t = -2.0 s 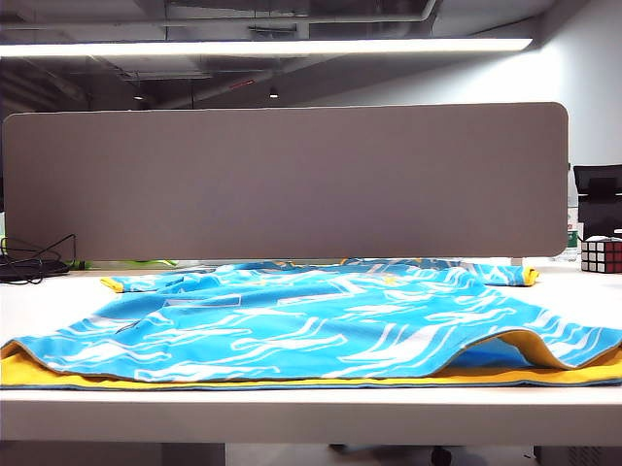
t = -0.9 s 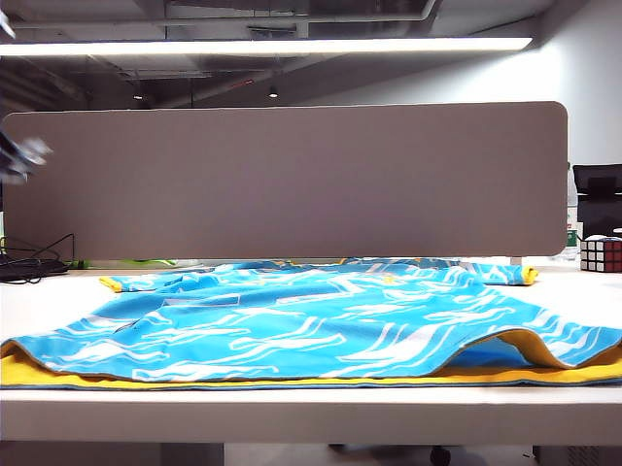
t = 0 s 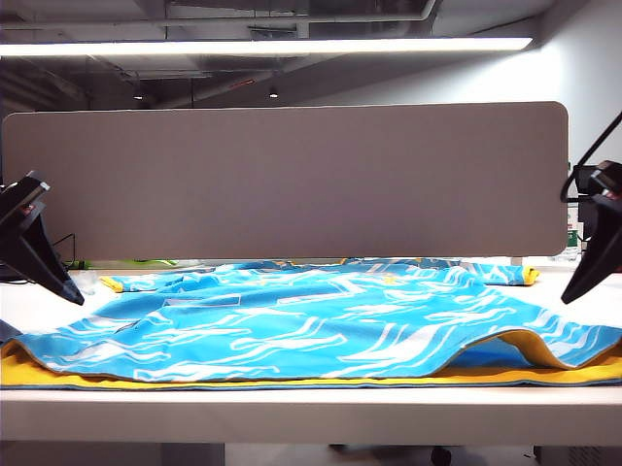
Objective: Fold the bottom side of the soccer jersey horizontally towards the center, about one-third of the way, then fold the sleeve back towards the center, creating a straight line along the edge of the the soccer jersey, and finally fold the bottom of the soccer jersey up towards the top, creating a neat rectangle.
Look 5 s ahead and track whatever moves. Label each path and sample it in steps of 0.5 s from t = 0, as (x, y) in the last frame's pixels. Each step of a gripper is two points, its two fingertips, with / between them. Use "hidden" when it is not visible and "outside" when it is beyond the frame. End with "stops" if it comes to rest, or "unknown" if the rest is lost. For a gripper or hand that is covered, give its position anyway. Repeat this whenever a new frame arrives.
blue and yellow soccer jersey: (316, 328) (316, 328) (314, 330) (313, 299) (310, 247) (309, 263) (306, 290) (306, 309) stops
robot's left gripper: (22, 366)/(76, 320) (52, 378)/(96, 347) (73, 377)/(78, 374) outside outside (20, 111)/(24, 106) (138, 206)/(142, 203) outside/(17, 225) outside/(13, 286) (17, 316)/(55, 291) (55, 309)/(58, 306)
robot's right gripper: (572, 312)/outside (538, 321)/(591, 357) (576, 352)/(578, 353) outside outside (611, 133)/(614, 135) (490, 209)/(503, 218) (569, 204)/outside (589, 273)/outside (548, 282)/(596, 310) (564, 305)/(567, 307)

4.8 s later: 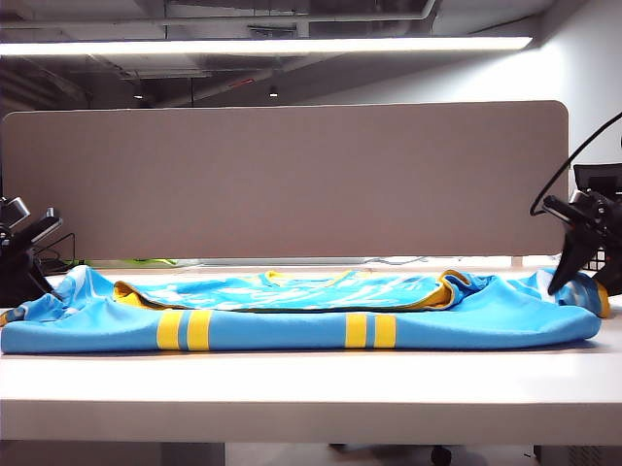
blue and yellow soccer jersey: (306, 313) (304, 308) (305, 294) (311, 313) (311, 313) (311, 313) (311, 313) (307, 313) (291, 312) (297, 251) (294, 245)
robot's left gripper: (53, 311)/(57, 309) (73, 270)/(76, 267) (200, 195)/(202, 192) (160, 228)/(195, 197) outside/(49, 202) outside/(29, 298) (11, 361)/(66, 309) (69, 356)/(85, 341) (36, 341)/(40, 337) outside (15, 166)/(20, 162)
robot's right gripper: (553, 297)/(574, 308) (561, 274)/(563, 275) (421, 244)/(423, 245) (411, 218)/(443, 232) (534, 167)/(577, 192) (560, 282)/(619, 331) (537, 306)/(589, 358) (527, 324)/(558, 353) (567, 306)/(569, 307) outside (560, 149)/(562, 151)

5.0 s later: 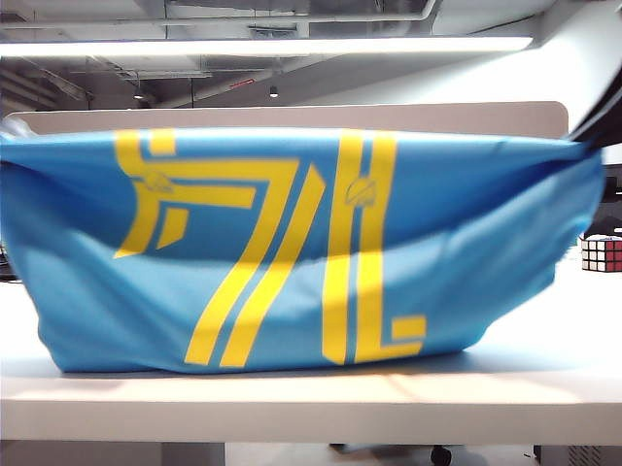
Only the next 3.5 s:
blue and yellow soccer jersey: (294, 243) (291, 269) (289, 297) (289, 304) stops
robot's left gripper: (5, 162)/(10, 158) (116, 234)/(129, 224) (101, 154)/(127, 131) outside outside outside outside outside
robot's right gripper: (570, 147)/(572, 148) (459, 198)/(471, 210) (469, 107)/(485, 123) outside outside outside outside outside

